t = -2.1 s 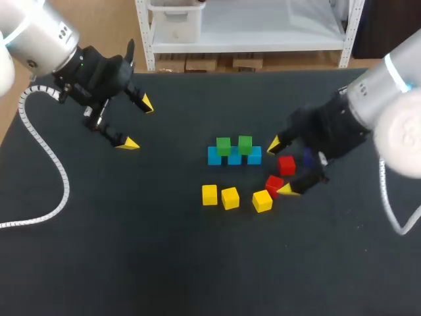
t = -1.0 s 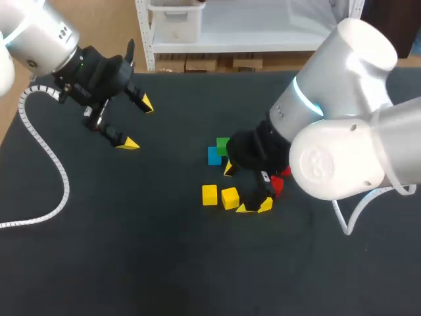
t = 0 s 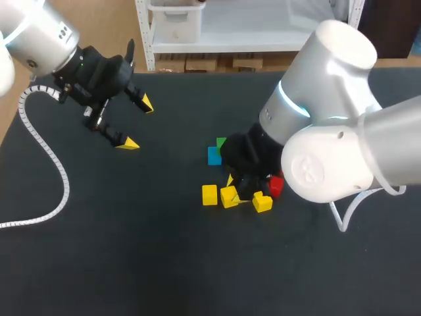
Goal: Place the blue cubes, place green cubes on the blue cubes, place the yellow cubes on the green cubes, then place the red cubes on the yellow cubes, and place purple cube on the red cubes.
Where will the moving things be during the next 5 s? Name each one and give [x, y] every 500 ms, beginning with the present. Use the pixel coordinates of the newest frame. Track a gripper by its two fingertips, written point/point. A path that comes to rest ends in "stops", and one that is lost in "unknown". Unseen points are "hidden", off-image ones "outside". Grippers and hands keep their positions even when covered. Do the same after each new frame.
yellow cube: [230, 197] [237, 175] [241, 150] [238, 137] stops
robot's right gripper: [235, 201]/[231, 189] [239, 183]/[239, 171] [248, 153]/[249, 140] [242, 141]/[243, 129] stops

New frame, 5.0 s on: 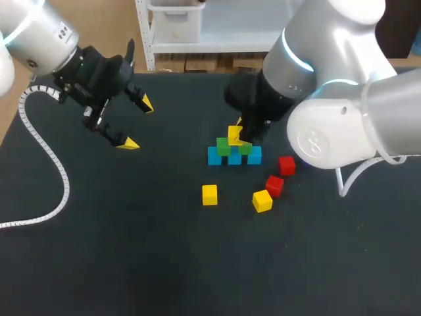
robot's right gripper: [240, 140]/[241, 129] [240, 140]/[241, 129] [240, 142]/[241, 127] [239, 141]/[240, 128] [237, 140]/[238, 129] [237, 142]/[238, 127] [241, 141]/[243, 111] [278, 168]/[268, 137] [281, 206]/[267, 176] [270, 209]/[258, 187] [272, 209]/[261, 188]

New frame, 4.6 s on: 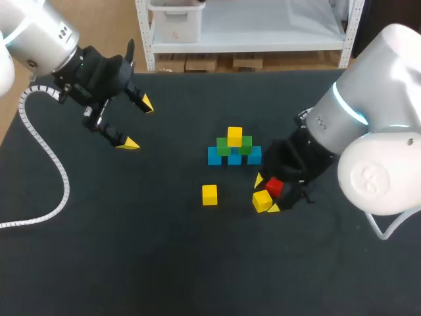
yellow cube: [262, 201] [262, 201] [262, 201] [262, 201] [263, 194] [264, 174] [267, 152] [261, 137] [254, 135] [252, 135] [250, 135]
robot's right gripper: [270, 209]/[259, 187] [273, 210]/[261, 188] [274, 211]/[262, 189] [273, 212]/[263, 192] [270, 207]/[264, 195] [269, 191]/[266, 179] [276, 156]/[275, 143] [266, 140]/[266, 128] [259, 141]/[259, 130] [257, 142]/[257, 131] [255, 140]/[255, 129]

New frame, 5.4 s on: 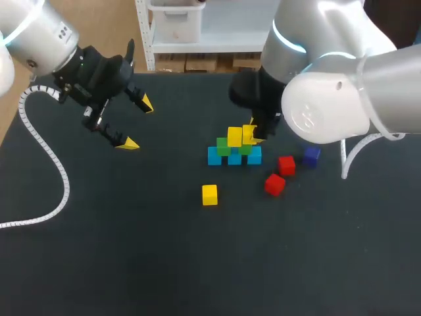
robot's right gripper: [255, 140]/[255, 129] [253, 140]/[253, 129] [253, 140]/[253, 130] [253, 140]/[252, 129] [253, 141]/[252, 129] [252, 146]/[251, 124] [268, 147]/[265, 117] [269, 137]/[268, 128] [263, 131]/[263, 130] [261, 130]/[261, 130] [259, 129]/[259, 129]

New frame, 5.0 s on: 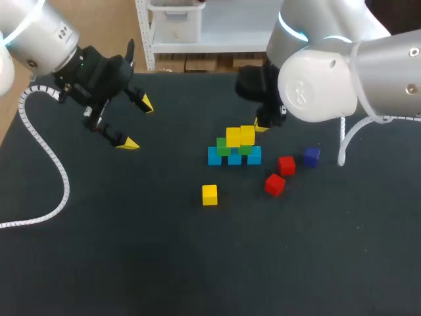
robot's left gripper: [149, 111]/[136, 145] [149, 111]/[136, 145] [149, 111]/[136, 145] [149, 111]/[136, 145] [149, 111]/[136, 145] [149, 111]/[136, 145] [152, 115]/[138, 149] [186, 144]/[182, 180] [206, 166]/[206, 202] [210, 177]/[212, 211] [209, 181]/[211, 215]
robot's right gripper: [259, 129]/[259, 129] [260, 130]/[260, 130] [268, 133]/[268, 132] [299, 143]/[299, 133] [350, 180]/[349, 147] [363, 186]/[361, 151] stops

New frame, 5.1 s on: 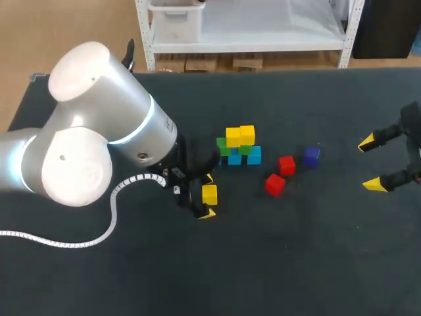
yellow cube: [210, 195] [210, 198] [204, 177] [196, 154] [198, 141] [204, 134] [212, 134] [216, 135] [217, 135] stops
robot's left gripper: [209, 181]/[211, 214] [209, 189]/[209, 200] [204, 164]/[205, 176] [192, 144]/[192, 156] [194, 129]/[193, 139] [203, 125]/[203, 135] [212, 125]/[211, 135] [216, 126]/[215, 136] stops

